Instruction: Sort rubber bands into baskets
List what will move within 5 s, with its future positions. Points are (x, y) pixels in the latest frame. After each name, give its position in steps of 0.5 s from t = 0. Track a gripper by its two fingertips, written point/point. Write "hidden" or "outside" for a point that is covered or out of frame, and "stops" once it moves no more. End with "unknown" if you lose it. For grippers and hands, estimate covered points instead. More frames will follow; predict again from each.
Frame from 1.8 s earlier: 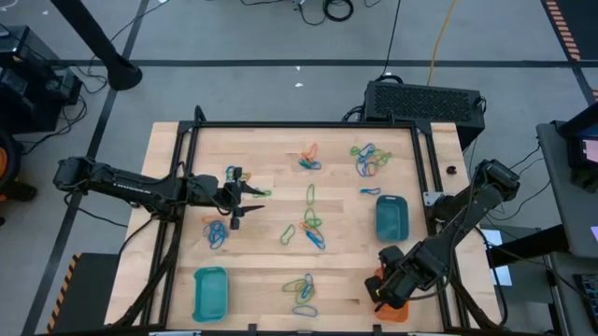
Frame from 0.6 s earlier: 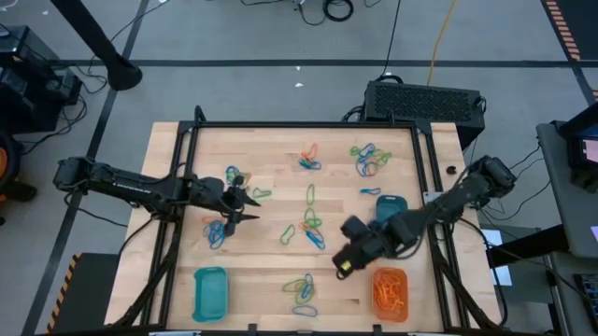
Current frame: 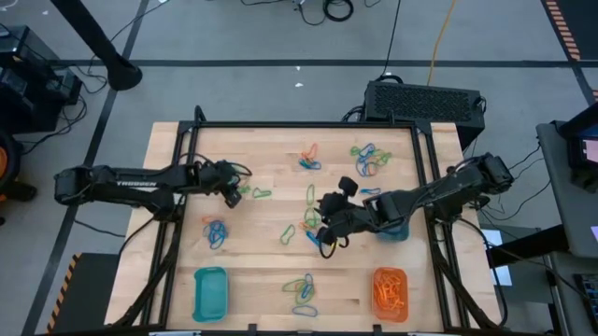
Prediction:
robot's left gripper: (233, 180)/(239, 187) (233, 182)/(239, 188) (234, 181)/(239, 187) (234, 177)/(238, 184) (237, 184)/(241, 194) (239, 184)/(242, 194) (239, 182)/(242, 190) (238, 175)/(242, 182) (243, 167)/(248, 174) (246, 169)/(251, 176) (249, 173)/(249, 173)
robot's right gripper: (314, 207)/(317, 201) (315, 193)/(318, 187) (315, 193)/(318, 188) (314, 195)/(317, 189) (313, 197)/(316, 191) (309, 196)/(312, 191) stops

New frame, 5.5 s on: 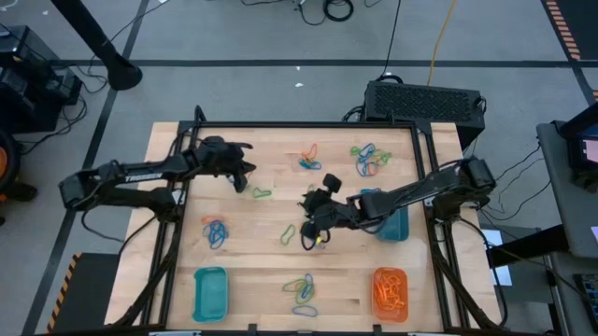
orange rubber band: (251, 174) (251, 176) (251, 178) (251, 178) hidden hidden (249, 188) hidden hidden hidden hidden
robot's left gripper: (255, 168)/(255, 168) (254, 172)/(254, 172) (254, 174)/(254, 174) (254, 173)/(254, 173) (254, 173)/(254, 173) (252, 170)/(253, 172) (246, 165)/(250, 172) (244, 167)/(247, 175) (253, 186)/(253, 195) stops
robot's right gripper: (299, 201)/(302, 196) (260, 203)/(262, 197) (245, 192)/(245, 188) (248, 185)/(247, 181) (248, 182)/(248, 178) (246, 179)/(246, 179) (252, 180)/(252, 180) (280, 193)/(280, 193) (320, 257)/(320, 257) (367, 306)/(368, 306) (389, 300)/(389, 300)

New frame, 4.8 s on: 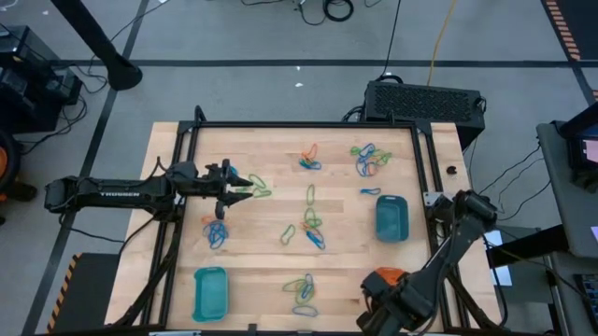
orange rubber band: (211, 220) (211, 220) (211, 220) (211, 220) hidden hidden (211, 220) hidden hidden (253, 230) (255, 230)
robot's left gripper: (254, 185)/(253, 195) (255, 187)/(254, 197) (256, 193)/(255, 203) (253, 211)/(250, 221) (223, 207)/(226, 215) (208, 207)/(212, 215) (211, 209)/(215, 218) (216, 212)/(216, 213) (222, 207)/(222, 207) (249, 223)/(249, 223) (262, 225)/(262, 225)
robot's right gripper: (384, 308)/(384, 308) (394, 291)/(394, 291) (393, 284)/(396, 281) (384, 281)/(387, 274) (330, 259)/(331, 253) (316, 256)/(317, 249) (314, 257)/(315, 251) (314, 257)/(315, 251) (307, 250)/(308, 244) (274, 238)/(275, 231) (263, 231)/(264, 224)

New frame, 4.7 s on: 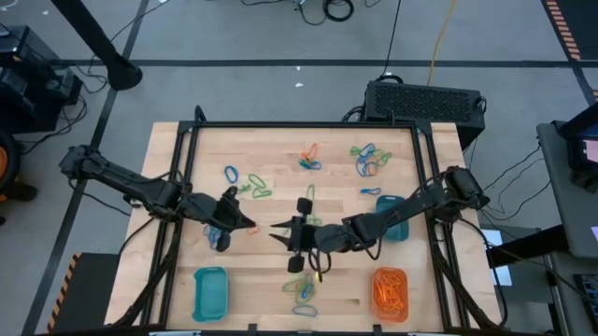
orange rubber band: (253, 230) (256, 230) (259, 230) (262, 229) (263, 229) (262, 229) (267, 237) (288, 258) hidden hidden hidden
robot's left gripper: (256, 224)/(256, 224) (261, 225)/(261, 225) (261, 227)/(261, 227) (261, 226)/(261, 226) (261, 226)/(261, 226) (262, 224)/(261, 228) (256, 213)/(255, 227) (255, 215)/(252, 229) (259, 219)/(255, 233) (259, 220)/(255, 234) (257, 227)/(252, 240)
robot's right gripper: (270, 232)/(271, 225) (263, 228)/(264, 221) (263, 224)/(264, 218) (261, 232)/(261, 226) (262, 227)/(262, 221) (262, 224)/(262, 224) (268, 227)/(268, 227) (303, 261)/(303, 261) (363, 302)/(363, 302) (390, 290)/(390, 290) (392, 282)/(395, 280)

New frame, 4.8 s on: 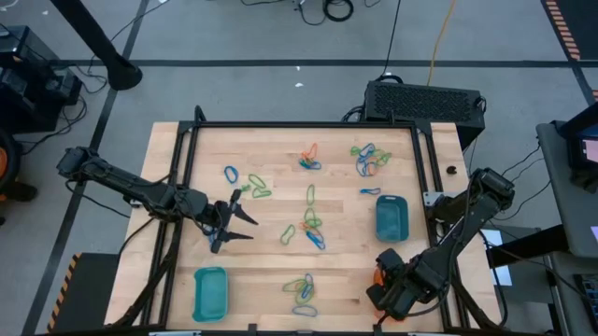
robot's right gripper: (390, 285)/(392, 284) (388, 287)/(394, 283) (359, 295)/(364, 290) (318, 258)/(322, 252) (297, 227)/(300, 221) (299, 226)/(302, 220) (300, 224)/(300, 223) (287, 218)/(287, 218) (293, 201)/(293, 201) (296, 207)/(296, 207) (331, 270)/(331, 270)

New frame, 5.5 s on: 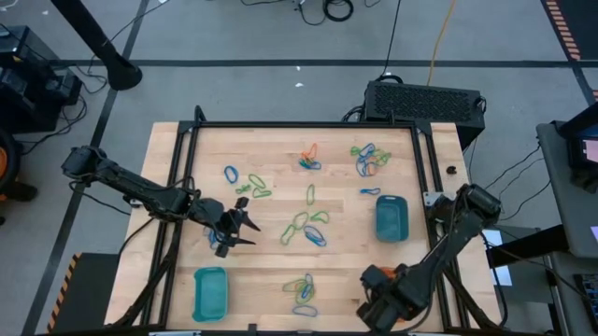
robot's left gripper: (260, 231)/(255, 244) (261, 231)/(256, 244) (261, 233)/(256, 246) (261, 233)/(256, 246) (261, 232)/(256, 244) (265, 196)/(264, 209) (260, 184)/(260, 197) (259, 192)/(258, 205) stops
robot's right gripper: (379, 297)/(379, 297) (380, 282)/(380, 282) (383, 277)/(383, 277) (380, 279)/(385, 274) (367, 271)/(372, 265) (321, 213)/(325, 206) (305, 146)/(310, 144) (301, 157)/(306, 156) (302, 157)/(306, 156) (306, 160)/(307, 159) (289, 146)/(289, 146)

